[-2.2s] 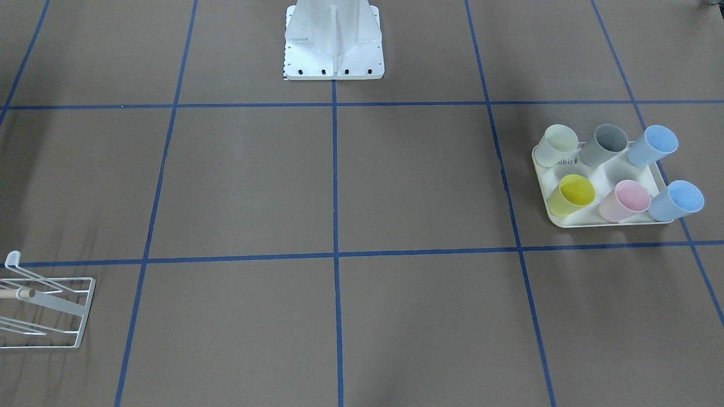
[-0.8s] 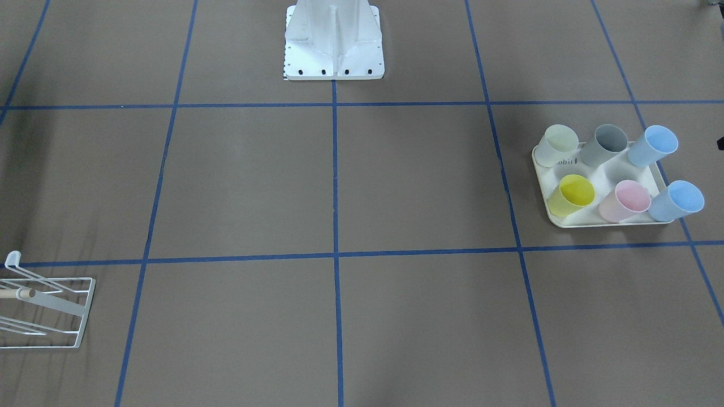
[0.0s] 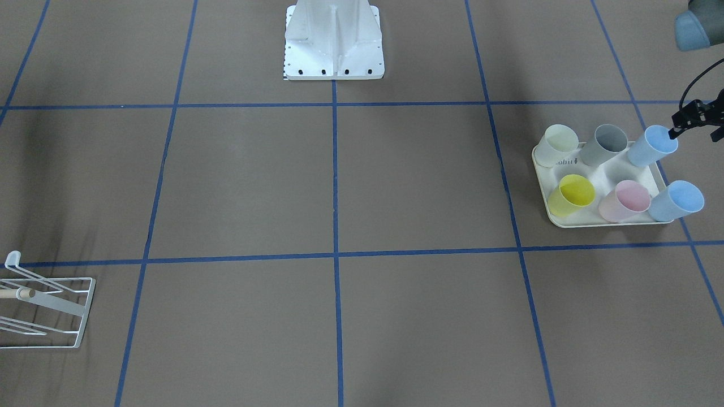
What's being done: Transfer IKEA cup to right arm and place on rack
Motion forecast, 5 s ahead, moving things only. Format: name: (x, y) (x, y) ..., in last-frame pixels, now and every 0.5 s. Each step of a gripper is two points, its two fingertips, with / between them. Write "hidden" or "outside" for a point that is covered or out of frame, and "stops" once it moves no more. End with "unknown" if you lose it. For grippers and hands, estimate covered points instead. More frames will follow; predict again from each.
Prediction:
light blue cup: (653, 146) (653, 146) (653, 146) (653, 146) (663, 140) (674, 134) (705, 123) (689, 133) (629, 162) (568, 191) (497, 198)
robot's left gripper: (712, 139)/(673, 137) (696, 141)/(663, 138) (684, 141)/(659, 138) (677, 141)/(659, 139) (669, 141)/(665, 141) (681, 135)/(679, 135) outside outside (686, 153)/(684, 154) (586, 181)/(585, 182) (501, 188)/(500, 189)
robot's right gripper: outside outside outside outside outside outside outside outside outside outside (13, 205)/outside

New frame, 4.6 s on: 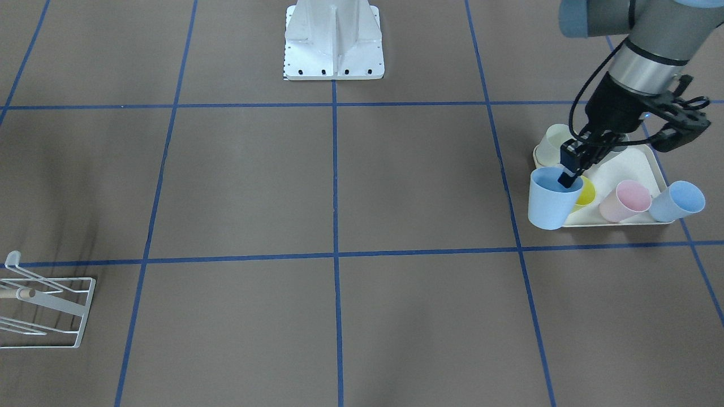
light blue cup: (553, 198) (478, 198) (421, 197) (405, 193) (388, 189) (370, 181) (345, 163) (321, 145) (301, 133) (290, 130) (278, 128)
robot's left gripper: (564, 184)/(563, 185) (479, 188)/(478, 188) (419, 181)/(418, 182) (382, 175)/(381, 175) (374, 180)/(374, 179) (375, 174)/(376, 174) (360, 160)/(361, 159) (317, 135)/(318, 134) (298, 128)/(299, 127) (283, 123)/(283, 123) (276, 121)/(276, 121)
robot's right gripper: outside (32, 203)/outside (129, 184)/(106, 197) (190, 156)/(172, 172) (226, 134)/(213, 153) (255, 117)/(248, 139) (255, 123)/(251, 142) (257, 130)/(253, 148) (264, 132)/(259, 148) stops

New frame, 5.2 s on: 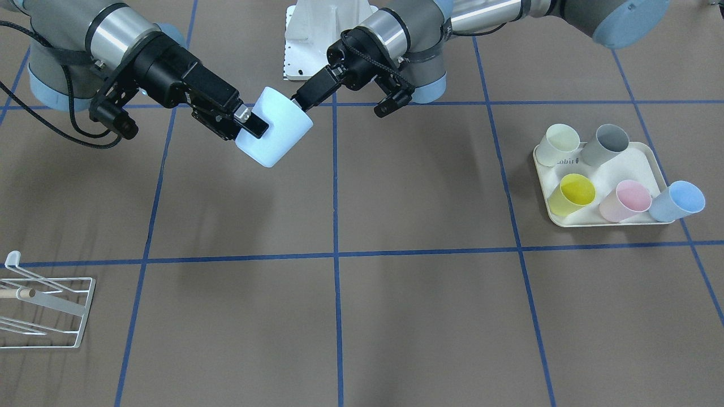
light blue cup: (274, 127) (271, 125) (268, 123) (269, 122) (266, 125) (255, 135) hidden hidden hidden hidden hidden
robot's left gripper: (276, 122)/(276, 121) (275, 121)/(275, 121) (271, 118)/(271, 118) (269, 118)/(269, 117) (270, 117)/(274, 107) (273, 115)/(280, 102) (280, 127)/(280, 108) (297, 147)/(269, 123) (340, 145)/(297, 126) (367, 146)/(320, 133) (370, 147)/(324, 135)
robot's right gripper: (266, 132)/(260, 148) (266, 132)/(260, 148) (266, 133)/(260, 149) (268, 141)/(264, 153) (271, 144)/(267, 155) (240, 165)/(239, 176) (148, 227)/(146, 238) (20, 287)/(4, 294) outside outside outside

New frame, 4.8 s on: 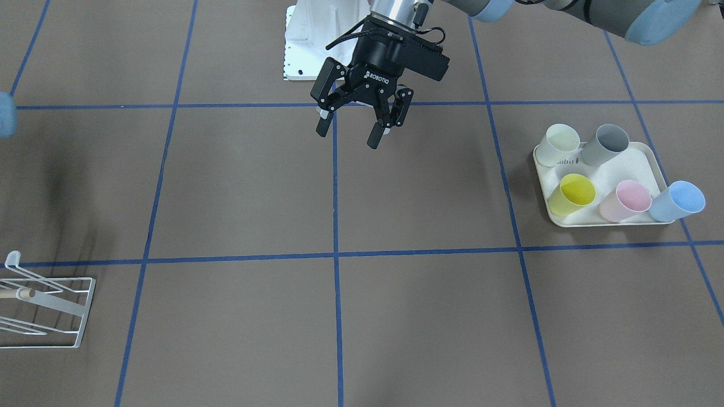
robot's left gripper: (370, 147)/(323, 135) (370, 147)/(323, 135) (370, 147)/(323, 135) (370, 148)/(324, 136) (370, 148)/(323, 137) (370, 149)/(323, 138) (369, 150)/(323, 140) (368, 150)/(322, 139) (369, 152)/(323, 142) (388, 156)/(340, 147) (455, 159)/(402, 155)

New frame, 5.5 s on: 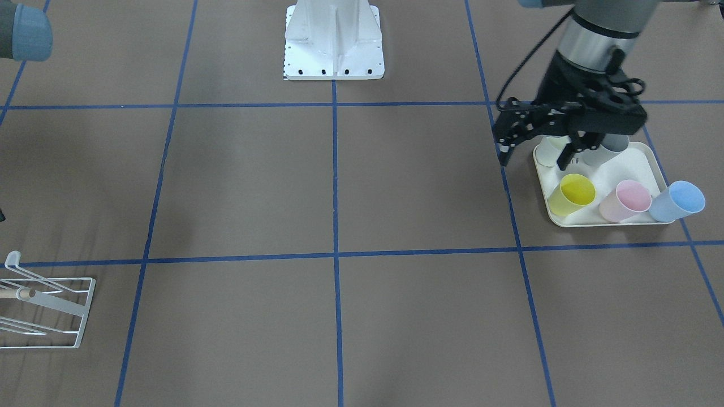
robot's left gripper: (560, 167)/(507, 163) (678, 192)/(625, 182) outside/(692, 197) outside/(699, 189) outside/(698, 192) outside/(696, 195) (723, 205)/(687, 196) (712, 205)/(681, 197) (703, 207)/(682, 201) (693, 207)/(686, 206) (695, 208)/(685, 206)
robot's right gripper: outside (72, 178)/(59, 187) (140, 159)/(122, 171) (170, 150)/(152, 165) (176, 151)/(157, 165) (177, 153)/(158, 167) (177, 154)/(158, 168) (178, 157)/(158, 170) stops

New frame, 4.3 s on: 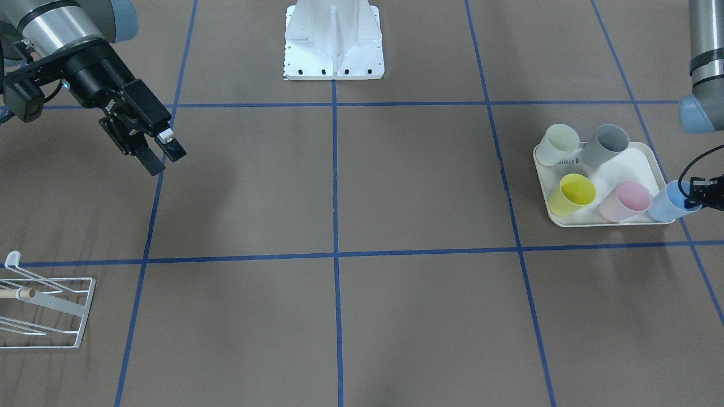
light blue cup: (674, 201) (674, 201) (674, 201) (674, 201) (673, 201) (672, 200) (697, 198) (723, 196) (671, 212) (618, 229) (547, 227)
robot's left gripper: (693, 207)/(686, 205) (694, 208)/(685, 206) (695, 208)/(686, 206) (695, 207)/(686, 204) (695, 207)/(688, 204) (696, 207)/(690, 205) (717, 203)/(716, 203) outside outside (676, 226)/(675, 226) (554, 226)/(554, 226)

